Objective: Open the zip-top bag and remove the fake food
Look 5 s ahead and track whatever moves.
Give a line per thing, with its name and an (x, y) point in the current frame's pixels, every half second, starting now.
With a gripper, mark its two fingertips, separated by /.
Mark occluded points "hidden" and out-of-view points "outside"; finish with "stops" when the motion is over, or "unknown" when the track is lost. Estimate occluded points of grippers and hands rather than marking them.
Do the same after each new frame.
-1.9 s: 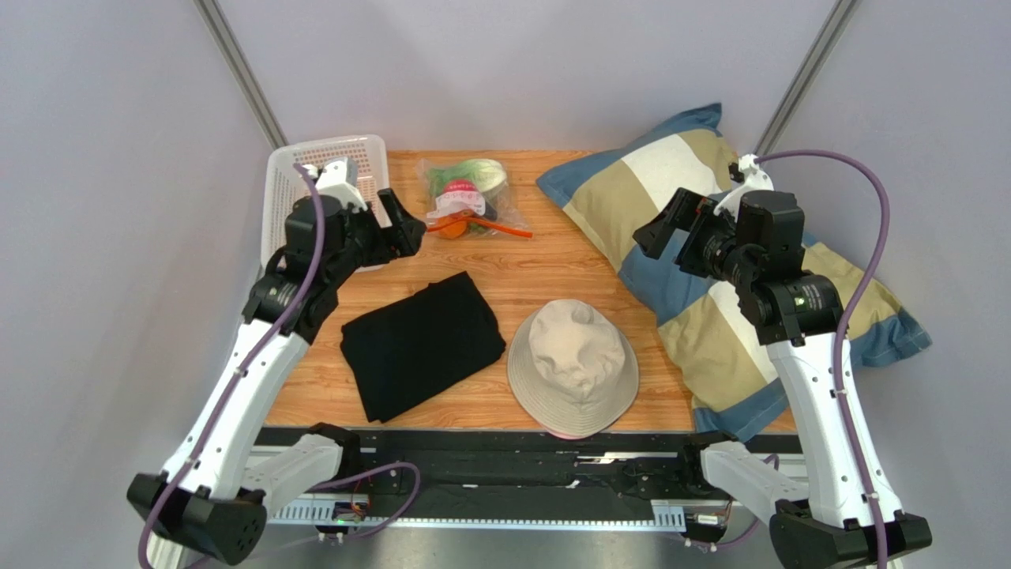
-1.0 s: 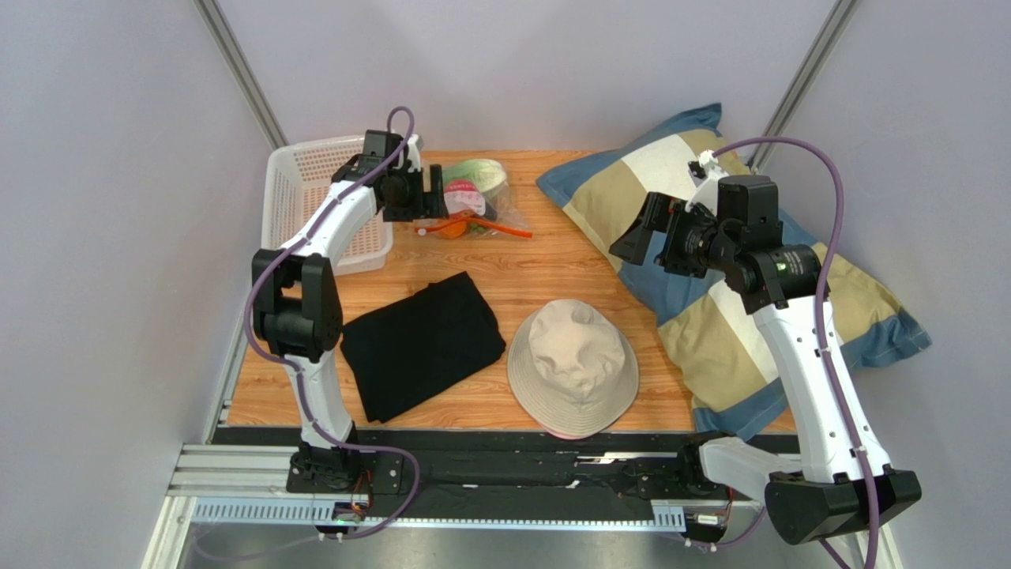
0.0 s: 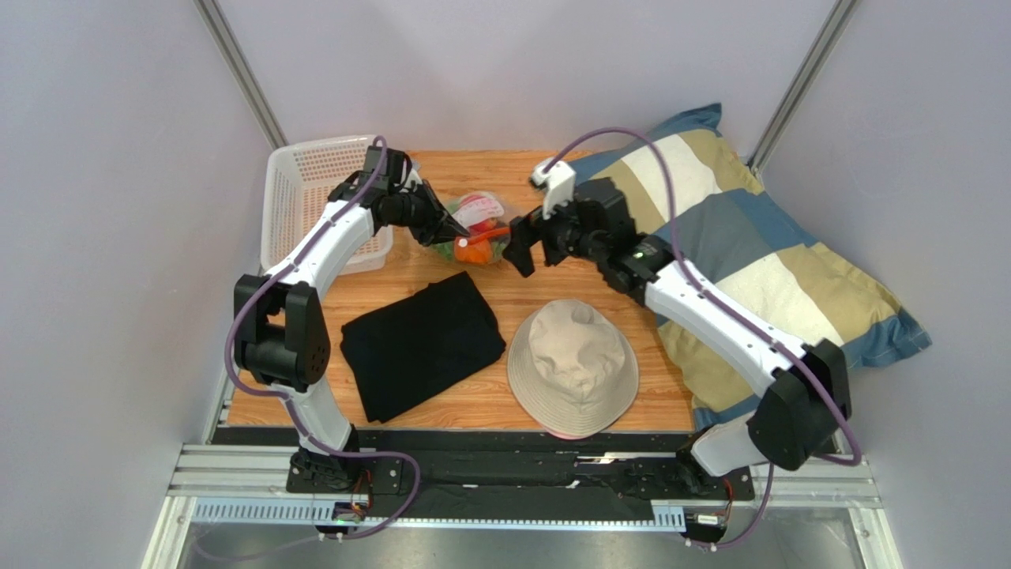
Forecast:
clear zip-top bag: (474, 228) (468, 245) (467, 253) (468, 255) (467, 257) (463, 260) (476, 263) (484, 270) (486, 275) (490, 274) (495, 274)
red toy apple: (482, 226) (475, 236) (472, 240) hidden hidden hidden (490, 250) (492, 254) (494, 257) stops
toy orange: (472, 248) (469, 265) (468, 272) hidden hidden (469, 276) (481, 275) (492, 279) (494, 283) (489, 280) (485, 275)
green and white toy cabbage: (463, 226) (457, 248) (451, 261) (445, 266) (446, 266) (448, 269) (456, 273) (463, 282) (465, 290) (466, 287) (468, 279)
robot's left gripper: (468, 234)/(468, 234) (471, 250)/(471, 250) (468, 252)/(468, 252) (466, 250)/(466, 250) (465, 253)/(465, 253) (464, 252)/(464, 252) (455, 234)/(461, 228) (465, 231)/(475, 242) (487, 224)/(503, 257) (483, 230)/(498, 259) (499, 237)/(499, 237)
robot's right gripper: (503, 254)/(538, 229) (482, 270)/(495, 243) (457, 263)/(468, 238) (462, 256)/(469, 242) (463, 256)/(466, 249) (483, 254)/(483, 253) (490, 244)/(490, 243) (496, 235)/(496, 234) stops

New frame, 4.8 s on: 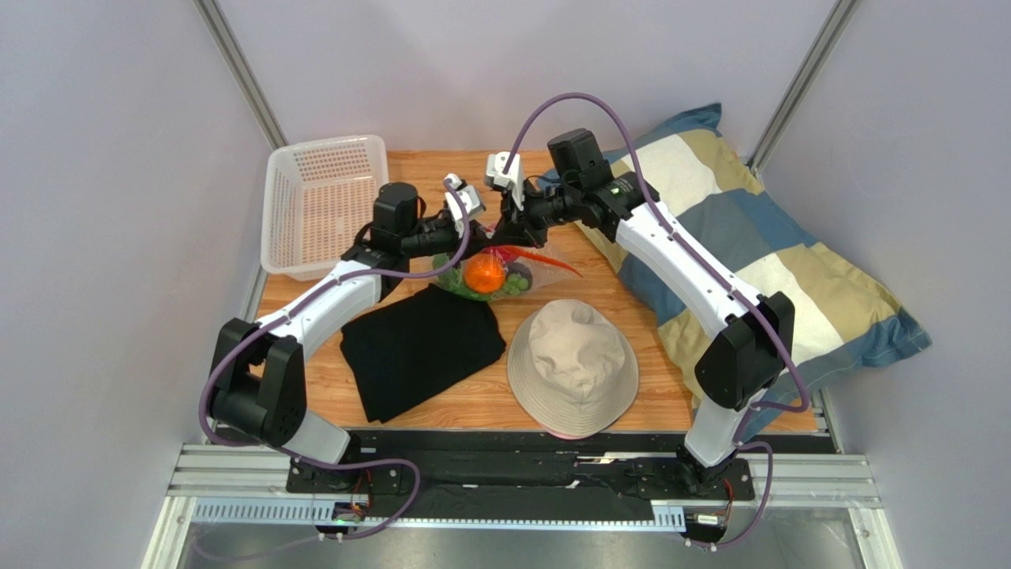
clear zip-top bag: (496, 273) (493, 275) (491, 277) (491, 277) (493, 277) (503, 269) (515, 261) (513, 262) (508, 263) stops
red toy apple: (502, 256) (501, 260) (499, 264) (498, 263) (505, 262) (512, 254) (521, 250) (527, 253) (523, 260) (509, 268) (503, 275)
toy orange: (485, 273) (484, 280) (483, 284) (482, 283) (488, 284) (495, 278) (493, 273) (488, 263) (490, 249) hidden hidden
dark purple toy mangosteen: (517, 280) (515, 288) (513, 294) (512, 292) (516, 293) (523, 289) (521, 288) (506, 287) (489, 279) (476, 265) (474, 261)
green and white toy cabbage: (469, 278) (467, 280) (464, 281) (464, 280) (466, 281) (476, 278) (494, 270) (510, 269) (519, 269) stops
robot's left gripper: (498, 239)/(498, 239) (497, 236)/(497, 236) (500, 242)/(500, 242) (496, 242)/(496, 242) (494, 243)/(494, 243) (494, 245)/(496, 246) (470, 224)/(482, 235) (494, 220)/(513, 232) (515, 208)/(515, 208) (509, 214)/(509, 214) (517, 225)/(517, 225)
robot's right gripper: (491, 242)/(491, 241) (499, 240)/(513, 218) (475, 260)/(489, 239) (486, 241)/(499, 225) (493, 236)/(493, 236) (514, 232)/(514, 232) (498, 211)/(498, 211) (496, 212)/(496, 212) (502, 196)/(503, 196) (542, 212)/(570, 199) (512, 219)/(519, 202)

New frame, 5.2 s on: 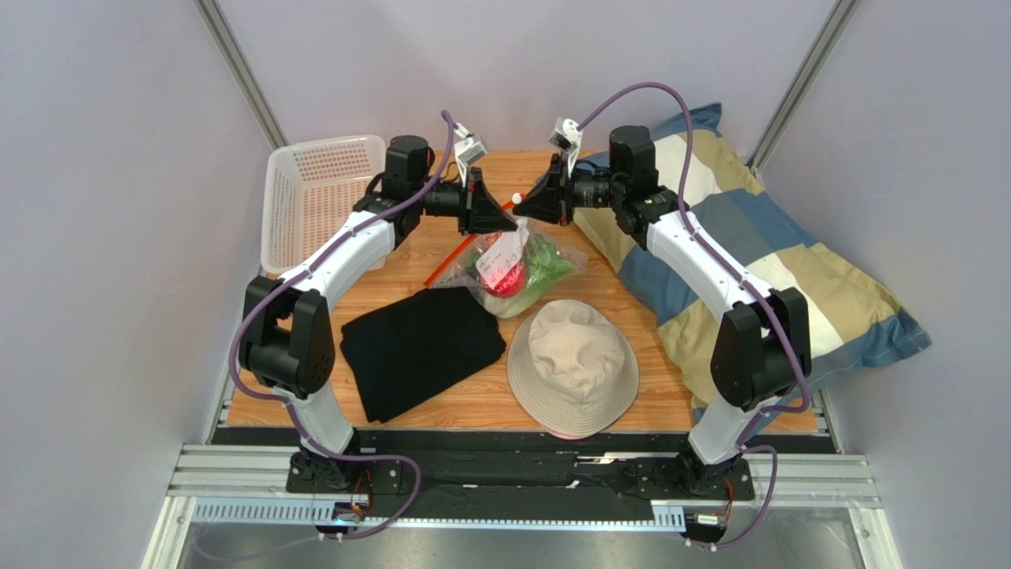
clear zip-top bag: (505, 266) (512, 266) (510, 267) (510, 267) (512, 263) (513, 243) (498, 237) stops
red toy apple: (504, 278) (502, 277) (504, 281) (504, 281) (508, 280) (526, 257) (511, 247) (518, 237) stops
toy orange: hidden hidden (505, 248) (505, 248) (506, 246) (504, 231) (479, 232) (488, 228) (484, 230) stops
green and white toy cabbage: (528, 275) (535, 273) (537, 275) (537, 275) (537, 272) (532, 260) (503, 265) (514, 256) stops
robot's left gripper: (518, 226)/(518, 226) (513, 206)/(519, 222) (521, 205)/(523, 210) (523, 205)/(523, 205) (503, 221)/(503, 221) (468, 265)/(468, 265) (469, 291)/(469, 291) (481, 277)/(481, 277) (497, 271)/(497, 271) (500, 273)/(500, 273) (487, 253)/(495, 255)
robot's right gripper: (514, 209)/(514, 208) (515, 214)/(515, 214) (514, 218)/(514, 218) (515, 219)/(515, 219) (515, 214)/(515, 214) (522, 183)/(522, 183) (498, 174)/(498, 174) (499, 171)/(505, 173) (522, 198)/(562, 210) (484, 210)/(520, 209) (508, 220)/(508, 220)

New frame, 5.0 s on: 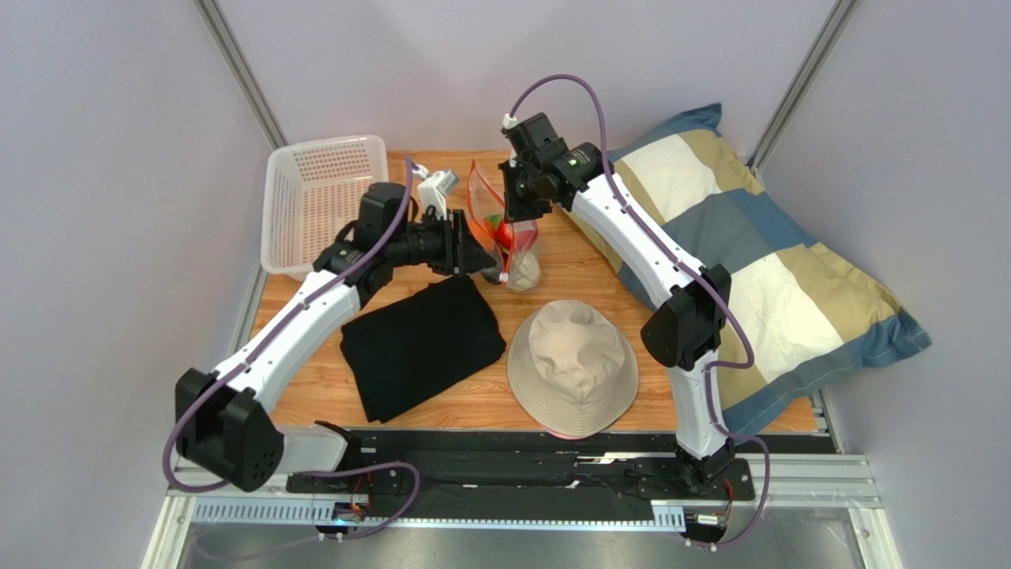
clear zip-top bag: (504, 232) (501, 243) (503, 251) stops
red toy apple: (517, 234) (512, 238) (512, 242) (509, 248) (504, 240) (433, 211) (371, 224) (354, 237) (355, 244) hidden (355, 245)
robot's left gripper: (486, 260)/(496, 262) (501, 227)/(502, 228) (478, 227)/(509, 232) (506, 237)/(530, 244) (502, 230)/(526, 235) (433, 205)/(465, 198) (338, 218)/(368, 204) (341, 246)/(372, 234) (328, 239)/(366, 225) (472, 215)/(477, 214) (509, 229)/(518, 228)
robot's right gripper: (508, 220)/(508, 220) (501, 217)/(501, 217) (499, 219)/(499, 219) (508, 226)/(508, 226) (528, 226)/(528, 226) (543, 225)/(543, 225) (525, 234)/(525, 234) stops

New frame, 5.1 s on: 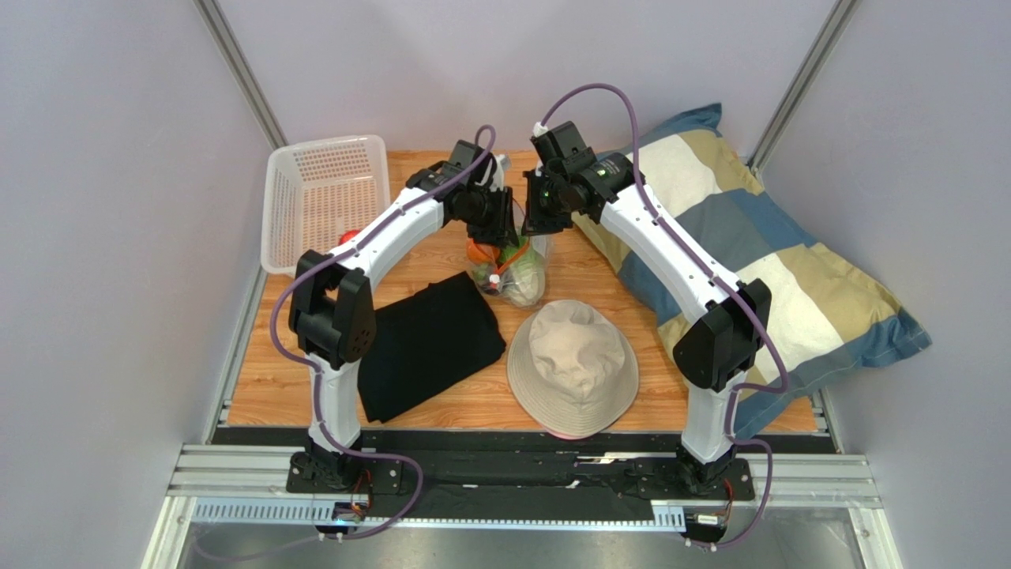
clear zip-top bag: (507, 251) (503, 263) (504, 268) (511, 268) (514, 264) (510, 271) (511, 274) (512, 269) (507, 266) (508, 264) (512, 252)
toy orange: (480, 248) (473, 265) (472, 273) (478, 274) (482, 269) (475, 277) (476, 276) (478, 271) (476, 267) (482, 258) (492, 251)
dark purple toy mangosteen: (490, 281) (484, 289) (486, 292) (498, 292) (506, 292) (499, 295) (497, 292) (489, 268) (461, 222) (394, 168) (339, 195)
green and white toy cabbage: (520, 269) (518, 275) (520, 276) (525, 273) (526, 271) (528, 272) (529, 274) (523, 278) (510, 283) (496, 290) (498, 284)
robot's left gripper: (508, 245)/(519, 245) (477, 275)/(502, 279) (479, 290)/(506, 297) (497, 272)/(497, 272) (498, 249)/(503, 250) (491, 288)/(523, 295) (496, 292)/(516, 298) (496, 247)/(520, 252) (456, 207)/(480, 207) (388, 152)/(410, 143) (328, 211)/(355, 192)
robot's right gripper: (524, 233)/(524, 233) (518, 243)/(518, 243) (516, 251)/(516, 251) (534, 256)/(534, 256) (543, 250)/(543, 250) (529, 255)/(529, 255) (538, 269)/(538, 269) (558, 250)/(558, 250) (559, 244)/(559, 244) (562, 248)/(562, 248) (563, 219)/(563, 219)

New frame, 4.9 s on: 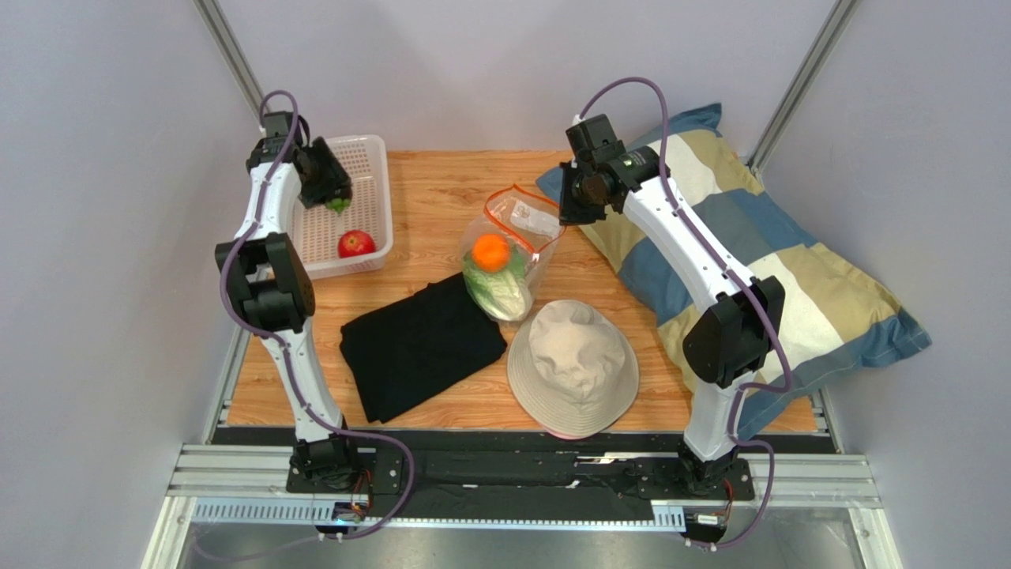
clear zip-top bag: (512, 253) (513, 245) (513, 245) (512, 246) (504, 258) (495, 266) (493, 271) (494, 273) (497, 266) (502, 259) (504, 259)
toy orange: (491, 251) (496, 247) (496, 246) (495, 244) (478, 255) (464, 267) (462, 273) (471, 268) (472, 241) (424, 202) (362, 193)
dark purple toy mangosteen: (336, 196) (362, 190) hidden (363, 187) (363, 187) (363, 187) (363, 187) (363, 187) (363, 187) hidden (363, 187)
robot's left gripper: (329, 199)/(351, 183) (366, 199)/(388, 188) (509, 173)/(520, 172) (521, 221)/(531, 221) (485, 237)/(515, 244) (458, 248)/(489, 258) (447, 257)/(476, 266) (456, 263)/(478, 269) (479, 233)/(500, 236) (400, 185)/(418, 176) (344, 207)/(363, 193)
robot's right gripper: (564, 222)/(564, 222) (559, 213)/(559, 213) (555, 213)/(555, 213) (548, 207)/(548, 207) (541, 213)/(541, 213) (531, 227)/(531, 227) (527, 233)/(527, 233) (531, 244)/(531, 244) (542, 235)/(542, 235) (545, 228)/(545, 228) (547, 227)/(547, 227)

